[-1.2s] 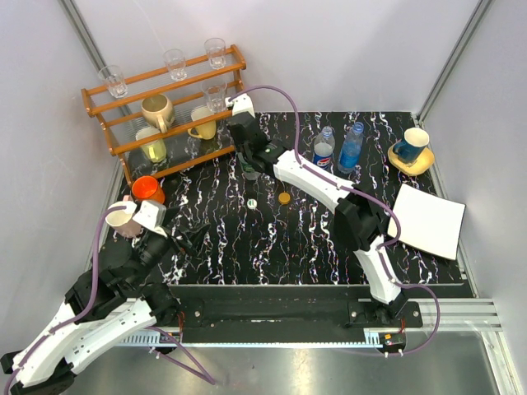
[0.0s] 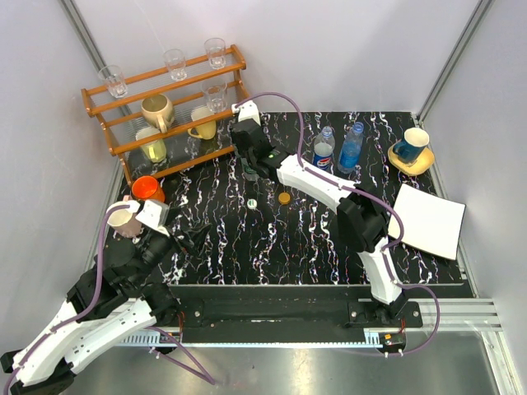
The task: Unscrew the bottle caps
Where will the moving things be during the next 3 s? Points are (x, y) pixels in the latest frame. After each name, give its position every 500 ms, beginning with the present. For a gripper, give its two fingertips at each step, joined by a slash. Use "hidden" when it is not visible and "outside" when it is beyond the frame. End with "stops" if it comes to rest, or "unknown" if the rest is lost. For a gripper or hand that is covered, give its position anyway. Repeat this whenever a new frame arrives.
robot's right gripper: (241, 142)/(257, 138) (242, 142)/(260, 137) (241, 144)/(262, 138) (241, 145)/(262, 139) (240, 145)/(262, 139) (236, 134)/(263, 128) (281, 161)/(312, 154)

